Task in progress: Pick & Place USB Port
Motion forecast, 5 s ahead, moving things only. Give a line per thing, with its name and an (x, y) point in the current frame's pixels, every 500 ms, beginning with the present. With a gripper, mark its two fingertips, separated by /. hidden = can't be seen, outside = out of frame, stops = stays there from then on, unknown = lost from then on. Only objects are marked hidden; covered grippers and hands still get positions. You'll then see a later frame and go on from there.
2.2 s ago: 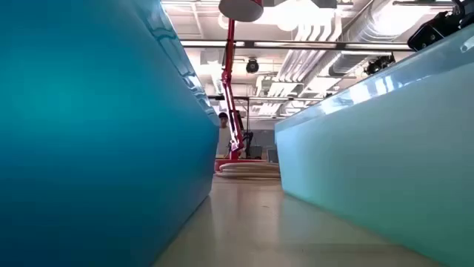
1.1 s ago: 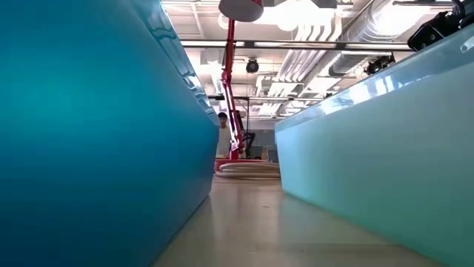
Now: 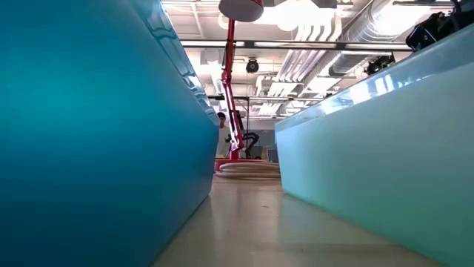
black bundled USB cable: hidden hidden hidden hidden hidden hidden hidden hidden hidden (287, 45) (253, 30)
robot's left gripper: (126, 59)/(126, 59) (131, 60)/(131, 60) (133, 62)/(132, 62) (134, 52)/(132, 53) (134, 56)/(132, 59) (134, 57)/(133, 62) (133, 62)/(132, 68) (134, 61)/(131, 67) (134, 61)/(131, 66) (128, 5)/outside (180, 2)/outside
robot's right gripper: (367, 78)/(367, 79) (360, 55)/(360, 55) (350, 26)/(352, 28) (324, 58)/(326, 57) (316, 111)/(318, 113) (321, 152)/(320, 152) (321, 168)/(321, 166) (320, 168)/(320, 168) (314, 136)/(314, 136) (285, 44)/(285, 45) (247, 21)/(247, 21)

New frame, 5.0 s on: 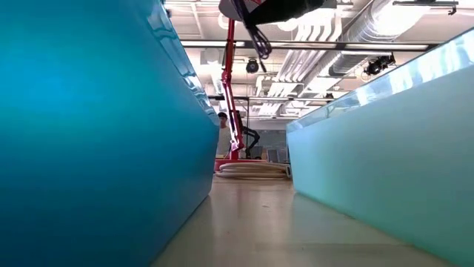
black bundled USB cable: (253, 30) (251, 28) (252, 28) (253, 29) (253, 32) (254, 34) (234, 43) hidden hidden hidden hidden
robot's left gripper: (180, 2)/outside outside outside outside outside outside (212, 33)/(211, 33) outside outside (97, 30)/(90, 25) (114, 72)/(95, 61)
robot's right gripper: (247, 21)/(247, 21) (243, 7)/(243, 7) (244, 10)/(244, 10) (246, 13)/(246, 13) (246, 15)/(246, 15) (248, 20)/(248, 21) (272, 11)/(274, 9) (292, 25)/(293, 23) (289, 20)/(290, 20) (292, 20)/(291, 22) (305, 32)/(301, 35)

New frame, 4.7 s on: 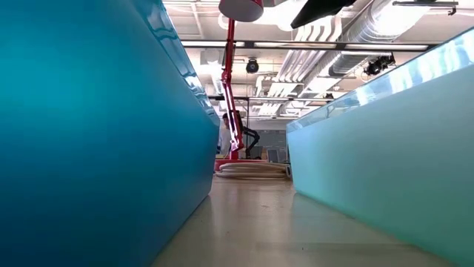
white coiled cable: (253, 171) (253, 171) (253, 171) (253, 171) (253, 170) (255, 170) (257, 169) (255, 160) (236, 65) (224, 9) (245, 2)
robot's left gripper: (109, 38)/(106, 37) (114, 85)/(84, 68) (177, 102)/(162, 99) (239, 99)/(228, 105) (243, 132)/(230, 134) (250, 154)/(238, 157) (248, 157)/(247, 158) (241, 135)/(241, 135) (225, 28)/(225, 28) outside outside
robot's right gripper: (295, 23)/(294, 26) (306, 33)/(302, 35) (307, 35)/(303, 37) (318, 51)/(315, 46) (344, 37)/(343, 34) (348, 35)/(346, 34) (348, 34)/(346, 34) (348, 33)/(346, 33) (356, 12)/(354, 16) outside outside

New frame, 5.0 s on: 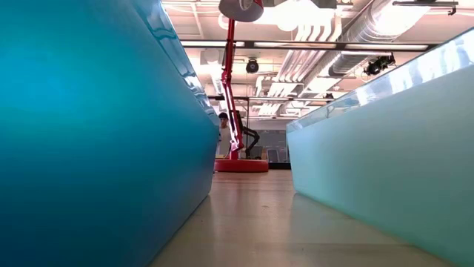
white coiled cable: (245, 2) hidden hidden hidden hidden hidden hidden (317, 6) hidden hidden hidden

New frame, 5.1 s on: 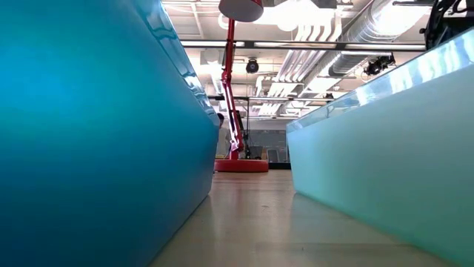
white coiled cable: hidden hidden hidden hidden hidden (416, 22) (391, 46) (354, 92) hidden hidden hidden
robot's left gripper: outside outside outside outside outside outside outside outside outside outside (156, 3)/(152, 9)
robot's right gripper: outside outside outside outside outside outside (404, 62)/(402, 64) (403, 94)/(398, 97) (416, 74)/(389, 99) (395, 25)/(359, 58) (336, 34)/(322, 41)

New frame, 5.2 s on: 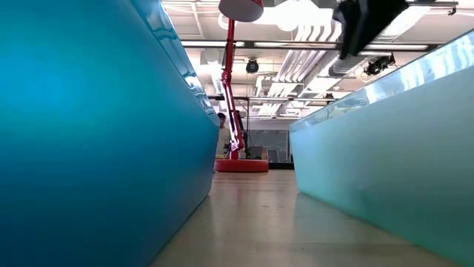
robot's left gripper: (152, 6)/(148, 11) (153, 6)/(149, 11) (153, 7)/(149, 12) (156, 6)/(152, 10) (154, 9)/(149, 11) (152, 9)/(147, 12) (153, 9)/(147, 11) (149, 24)/(143, 27) (169, 16)/(163, 19) outside outside
robot's right gripper: (355, 55)/(344, 58) outside/(448, 40) outside outside outside outside outside outside outside outside outside

